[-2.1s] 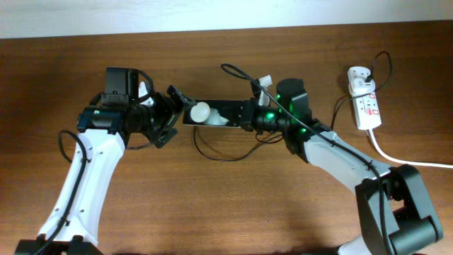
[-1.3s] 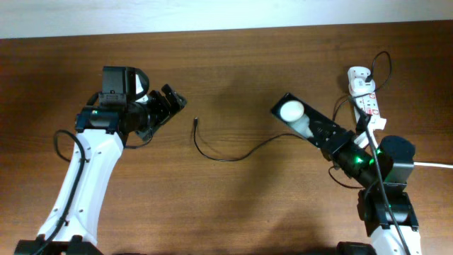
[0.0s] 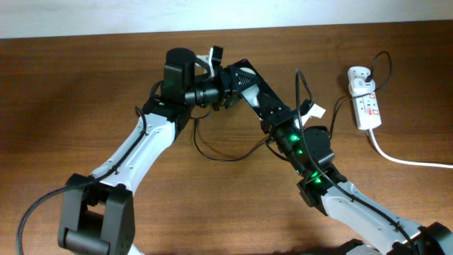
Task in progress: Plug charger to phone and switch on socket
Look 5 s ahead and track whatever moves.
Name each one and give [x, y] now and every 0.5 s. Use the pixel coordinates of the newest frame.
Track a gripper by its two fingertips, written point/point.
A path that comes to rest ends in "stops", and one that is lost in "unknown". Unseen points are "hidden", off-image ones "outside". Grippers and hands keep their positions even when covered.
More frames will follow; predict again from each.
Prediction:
black smartphone: [258, 89] [255, 81] [228, 76] [141, 66] [111, 69] [106, 74] [106, 80] [111, 82] [131, 84] [150, 92] [179, 96]
black charger cable: [301, 135] [301, 135] [301, 135] [301, 135] [301, 135] [301, 135] [301, 135] [302, 134] [307, 132] [317, 130] [324, 135]
robot's left gripper: [251, 88]/[257, 79] [255, 77]/[256, 76] [229, 70]/[229, 69] [128, 60]/[128, 60] [114, 65]/[114, 65] [106, 73]/[106, 73] [106, 77]/[106, 76] [107, 79]/[107, 78] [132, 80]/[133, 79] [143, 92]/[143, 91] [192, 90]/[193, 90]
robot's right gripper: [260, 96]/[260, 97] [261, 91]/[261, 92] [255, 95]/[255, 108] [231, 93]/[250, 97] [193, 97]/[224, 99] [182, 132]/[198, 130] [182, 131]/[197, 130] [188, 131]/[189, 131] [201, 123]/[201, 123] [214, 105]/[214, 105] [253, 142]/[253, 142]

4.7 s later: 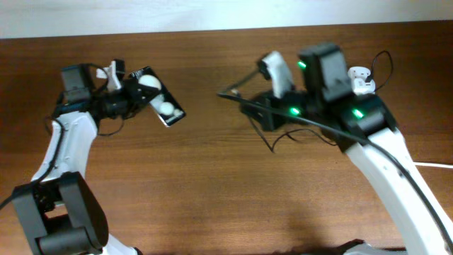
black smartphone: [158, 96] [194, 96] [194, 94] stops
black charger cable: [323, 130] [324, 138] [319, 140] [314, 141] [309, 142] stops
robot's left gripper: [158, 92]/[159, 92] [195, 90]/[196, 90] [196, 84]/[196, 84] stops
robot's right gripper: [243, 109]/[244, 109] [250, 144]/[250, 144] [218, 140]/[219, 140] [213, 144]/[213, 144] stops

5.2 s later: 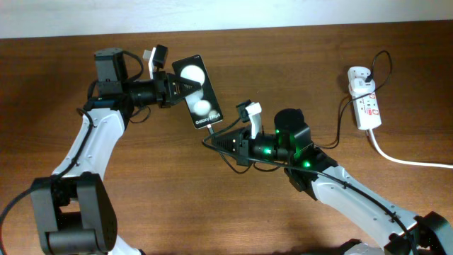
black smartphone: [197, 91] [197, 91] [200, 91] [201, 92] [201, 92] [202, 92] [203, 92] [205, 93] [206, 97] [207, 110] [201, 125]
robot's left gripper: [199, 86]/[199, 86] [199, 86]/[199, 86] [202, 86]/[202, 86] [203, 86]/[203, 86] [203, 86]/[203, 86] [204, 86]/[204, 86] [205, 87]/[205, 87] [208, 88]/[209, 88] [211, 87]/[211, 87] [210, 105]/[210, 105] [203, 121]/[203, 120]
robot's right gripper: [214, 141]/[214, 141] [217, 140]/[217, 140] [217, 141]/[217, 141] [217, 142]/[217, 142] [217, 142]/[217, 142] [220, 140]/[220, 140] [220, 140]/[220, 140] [220, 141]/[220, 141] [222, 139]/[222, 139] [223, 140]/[231, 138] [228, 138]/[239, 136]

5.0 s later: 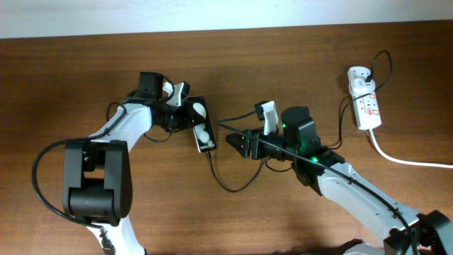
robot's left gripper: [203, 121]/[203, 120] [201, 126]/[205, 124] [195, 125]/[210, 119] [170, 120]/[195, 114] [146, 86]/[179, 80] [145, 92]/[178, 86] stops
robot's right gripper: [228, 138]/[239, 136] [228, 138]/[240, 136] [229, 139]/[240, 137] [229, 139]/[240, 137] [232, 141]/[240, 139] [263, 149]/[276, 148] [362, 107]/[362, 107] [387, 86]/[387, 87] [387, 87]/[387, 87] [376, 89]/[376, 89] [373, 93]/[373, 93]

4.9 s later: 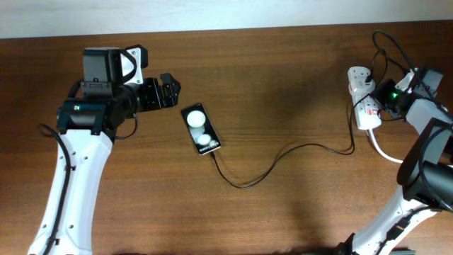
robot's right gripper: [373, 92]/[373, 92] [372, 94]/[372, 94] [370, 95]/[370, 95] [376, 103]/[376, 103] [352, 91]/[352, 91] [315, 160]/[333, 157] [320, 168]/[362, 163] [323, 151]/[362, 152] [318, 154]/[354, 155] [315, 152]/[350, 152] [314, 153]/[349, 152]

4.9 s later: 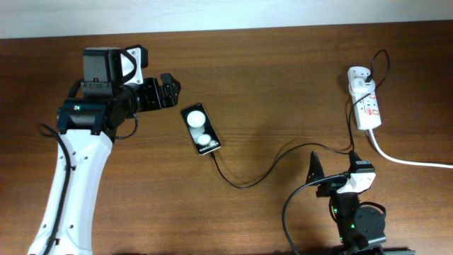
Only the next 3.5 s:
robot's left gripper: [145, 92]/[178, 86] [145, 92]/[178, 86] [134, 92]/[169, 85] [136, 119]/[170, 116] [131, 147]/[169, 153] [133, 159]/[170, 166] stops

